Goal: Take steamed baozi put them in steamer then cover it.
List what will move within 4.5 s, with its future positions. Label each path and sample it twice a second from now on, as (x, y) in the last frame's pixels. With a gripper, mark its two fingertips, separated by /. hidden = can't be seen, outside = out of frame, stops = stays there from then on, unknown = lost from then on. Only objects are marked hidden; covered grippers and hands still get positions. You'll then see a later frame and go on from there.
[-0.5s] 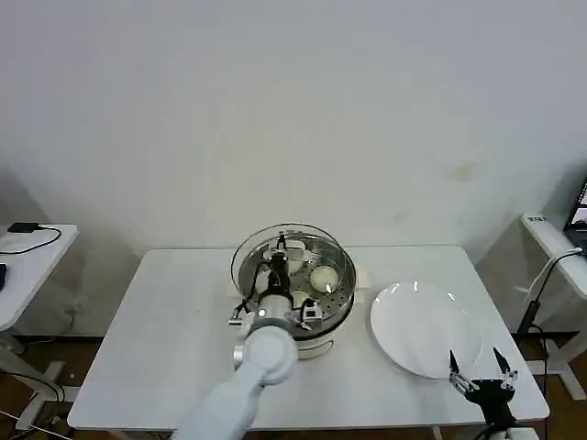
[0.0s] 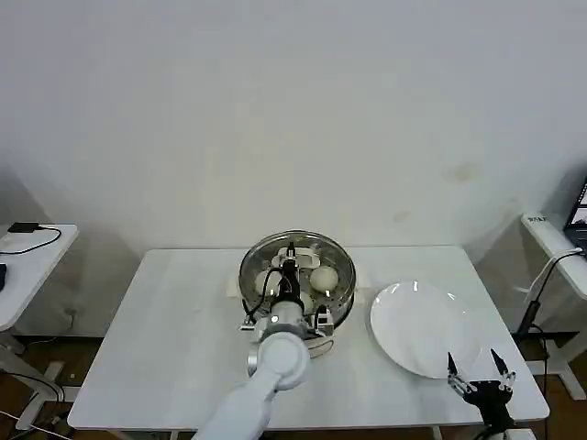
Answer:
robot's left gripper: (298, 246)/(298, 246) (300, 248)/(300, 248) (299, 249)/(299, 249) (299, 249)/(299, 249) (300, 237)/(302, 260) (297, 239)/(301, 263) (251, 250)/(271, 274) (151, 304)/(190, 312) (114, 358)/(155, 357) (107, 369)/(147, 364)
robot's right gripper: (452, 347)/(489, 345) (451, 348)/(488, 346) (449, 349)/(486, 346) (448, 349)/(484, 347) (446, 350)/(482, 347) (443, 351)/(479, 348) (438, 353)/(474, 350) (424, 355)/(459, 349) (409, 357)/(443, 351) (406, 359)/(440, 353)

